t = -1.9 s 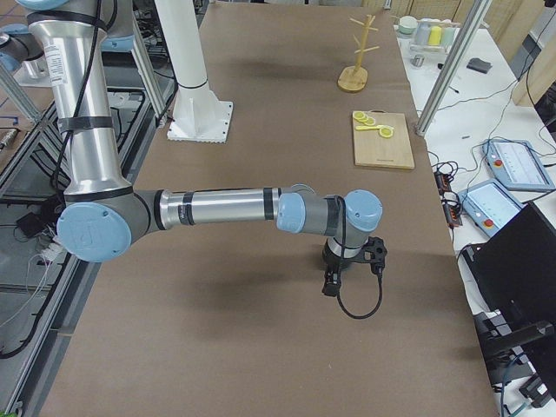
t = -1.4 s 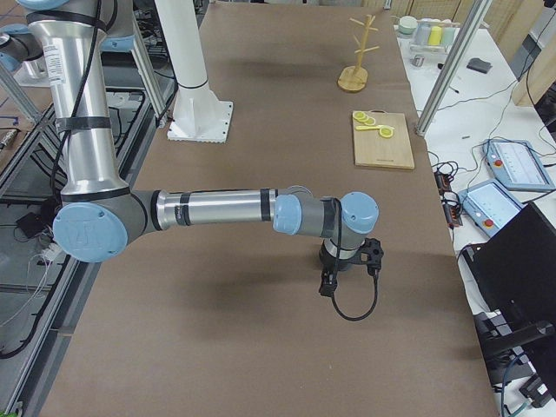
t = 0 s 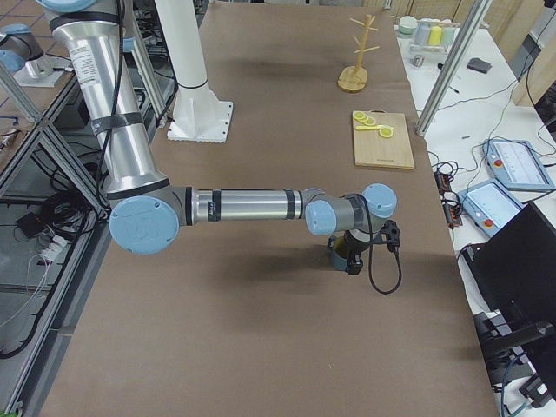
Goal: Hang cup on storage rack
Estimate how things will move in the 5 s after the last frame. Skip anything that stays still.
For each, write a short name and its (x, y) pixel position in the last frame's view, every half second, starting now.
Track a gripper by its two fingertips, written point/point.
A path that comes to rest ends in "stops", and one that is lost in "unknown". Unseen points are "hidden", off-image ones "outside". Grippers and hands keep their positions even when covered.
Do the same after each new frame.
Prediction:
dark blue cup with yellow interior: (341, 254) (342, 252) (343, 250) (338, 224) (326, 176) (314, 129) (309, 117) (305, 110) (304, 112) (303, 113) hidden
robot's left gripper: outside outside outside outside outside outside outside outside outside (314, 7)/(313, 11) (316, 26)/(312, 30)
robot's right gripper: (345, 245)/(348, 270) (345, 249)/(346, 269) (345, 257)/(345, 261) (352, 234)/(352, 235) (333, 172)/(333, 173) (312, 130)/(311, 131) (305, 113)/(305, 114) (301, 110)/(301, 111) (302, 103)/(299, 112) (314, 100)/(307, 118) (322, 128)/(318, 146)

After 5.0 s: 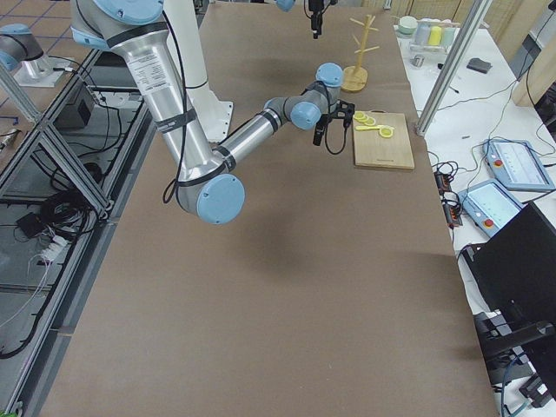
robot's left gripper: (316, 25)/(313, 28) (312, 44)/(304, 48) (311, 59)/(301, 63) (317, 70)/(302, 72) (316, 77)/(300, 78) (313, 82)/(295, 83) (308, 89)/(290, 91) (306, 93)/(289, 95) (305, 97)/(290, 99) (301, 100)/(291, 102) (301, 101)/(291, 102)
robot's right gripper: (322, 126)/(317, 145) (329, 144)/(326, 163) (335, 164)/(332, 184) (338, 178)/(336, 199) (339, 181)/(337, 203) (339, 183)/(338, 204) stops

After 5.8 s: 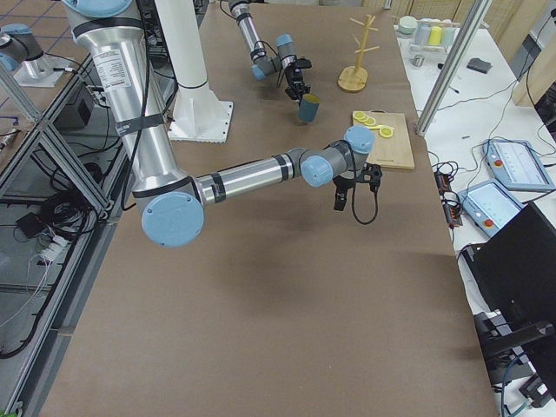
dark blue cup with yellow interior: (308, 108) (325, 88) (341, 69) (353, 58) (364, 48) (372, 42) (379, 37) (378, 35) (374, 34) (370, 36) (366, 36)
robot's left gripper: (302, 98)/(298, 98) (315, 83)/(313, 82) (327, 67)/(327, 65) (337, 56)/(338, 53) (351, 41)/(353, 37) (364, 32)/(366, 28) (370, 30)/(372, 25) (369, 27)/(372, 22) (364, 23)/(366, 19) (358, 24)/(360, 20) (354, 28)/(357, 24)
robot's right gripper: (338, 187)/(337, 208) (338, 186)/(337, 208) (341, 186)/(339, 208) (342, 187)/(340, 208) (342, 186)/(341, 208) (344, 184)/(342, 206) (344, 181)/(343, 204) stops

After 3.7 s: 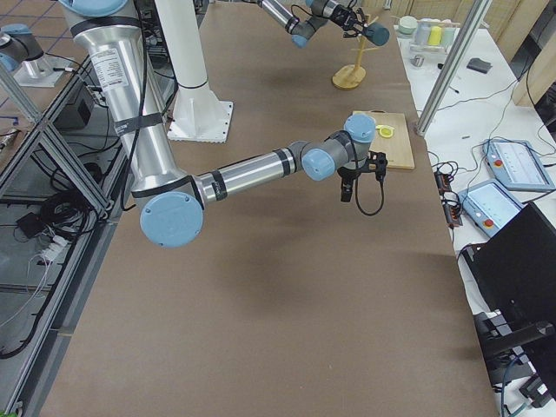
robot's left gripper: (366, 25)/(369, 21) (361, 22)/(363, 18) (356, 26)/(358, 22) (354, 28)/(356, 24) (353, 28)/(356, 24) (352, 29)/(357, 21) (348, 23)/(361, 5) (341, 5)/outside (331, 1)/outside outside outside
robot's right gripper: (345, 177)/(344, 200) (345, 177)/(344, 200) (344, 177)/(343, 199) (344, 177)/(343, 200) (344, 177)/(343, 200) (344, 177)/(343, 200) (344, 178)/(343, 200) (343, 179)/(342, 201) (347, 185)/(346, 208) (355, 197)/(353, 221) (354, 214)/(354, 240)

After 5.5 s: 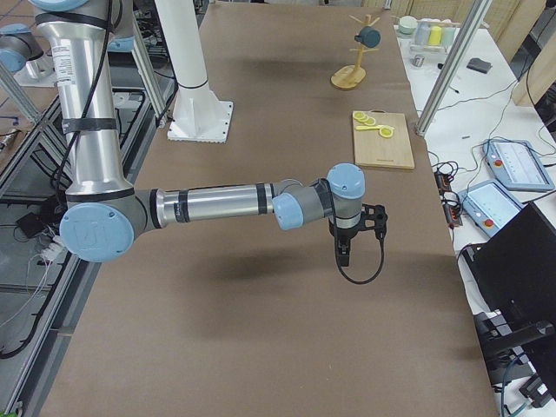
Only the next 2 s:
robot's left gripper: outside outside outside/(309, 3) stops
robot's right gripper: (343, 236)/(343, 263) (333, 246)/(335, 274) (323, 255)/(326, 284) stops

